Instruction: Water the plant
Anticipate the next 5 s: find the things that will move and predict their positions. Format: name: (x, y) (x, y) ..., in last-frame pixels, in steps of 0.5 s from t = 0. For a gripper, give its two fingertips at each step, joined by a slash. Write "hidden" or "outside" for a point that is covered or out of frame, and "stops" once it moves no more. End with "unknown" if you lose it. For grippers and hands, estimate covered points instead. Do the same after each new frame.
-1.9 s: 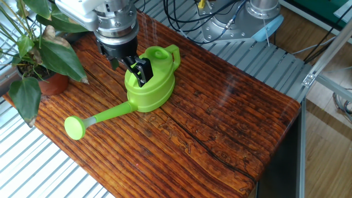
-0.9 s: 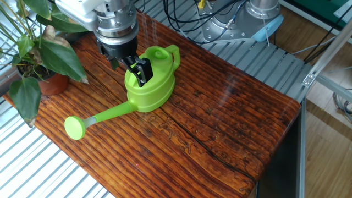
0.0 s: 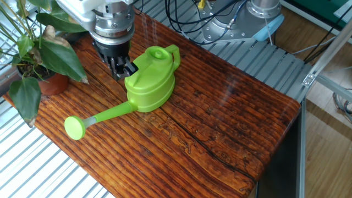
gripper: (117, 76)/(117, 76) (121, 73)/(121, 73) (133, 67)/(133, 67) (149, 60)/(148, 60) (156, 53)/(155, 52) (163, 49)/(162, 49) (168, 47)/(168, 47) (166, 41)/(166, 41) (167, 37)/(167, 36) (158, 37)/(158, 37) (151, 39)/(150, 39)

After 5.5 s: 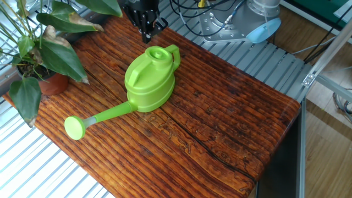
gripper: (146, 40)/(146, 40) (145, 42)/(145, 41) (145, 44)/(144, 44) (137, 48)/(137, 48) (148, 38)/(147, 38) (154, 38)/(154, 38) (147, 46)/(145, 44) (157, 45)/(149, 40) (166, 49)/(157, 43) (173, 54)/(161, 47) (176, 51)/(164, 44)

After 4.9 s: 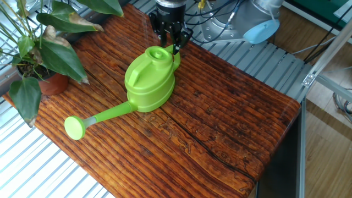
green watering can: (139, 89) (139, 89) (137, 91) (135, 93) (134, 94) (132, 97) (130, 99) (127, 101) (120, 101) (114, 99) (110, 98)
gripper: (176, 52)/(164, 45) (177, 51)/(165, 44) (174, 56)/(162, 49) (170, 56)/(158, 49) (172, 59)/(160, 53) (170, 65)/(160, 60) (165, 66)/(165, 66) (163, 67)/(163, 67) (154, 68)/(154, 67) (150, 68)/(150, 67) (146, 67)/(146, 67)

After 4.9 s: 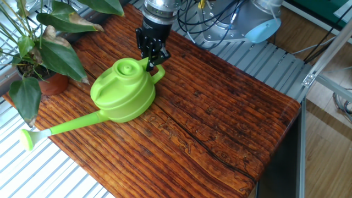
green watering can: (111, 98) (108, 98) (105, 97) (104, 98) (104, 100) (107, 96) (110, 90) (112, 87) (114, 85) stops
gripper: (147, 67)/(146, 67) (144, 68)/(144, 68) (141, 69)/(141, 68) (140, 70)/(140, 70) (140, 74)/(140, 73) (141, 67)/(140, 67) (141, 62)/(141, 62) (140, 61)/(140, 60) stops

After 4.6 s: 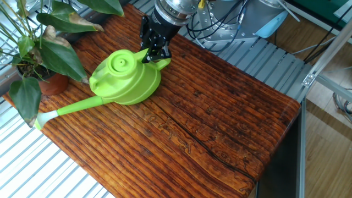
green watering can: (116, 83) (116, 85) (117, 90) (118, 105) stops
gripper: (140, 58)/(140, 58) (141, 59)/(141, 59) (152, 69)/(152, 69) (162, 83)/(160, 81) (166, 92)/(159, 84) (165, 93)/(157, 82) (165, 89)/(157, 78) (167, 85)/(158, 74) (163, 77)/(154, 66) (154, 69)/(143, 59) (144, 69)/(133, 59)

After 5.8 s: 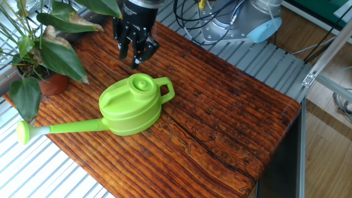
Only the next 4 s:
gripper: (133, 66)/(123, 57) (131, 69)/(120, 60) (128, 76)/(116, 67) (122, 78)/(112, 69) (118, 77)/(110, 68) (115, 76)/(107, 67) (119, 77)/(110, 69) (118, 83)/(108, 76) (118, 84)/(108, 76)

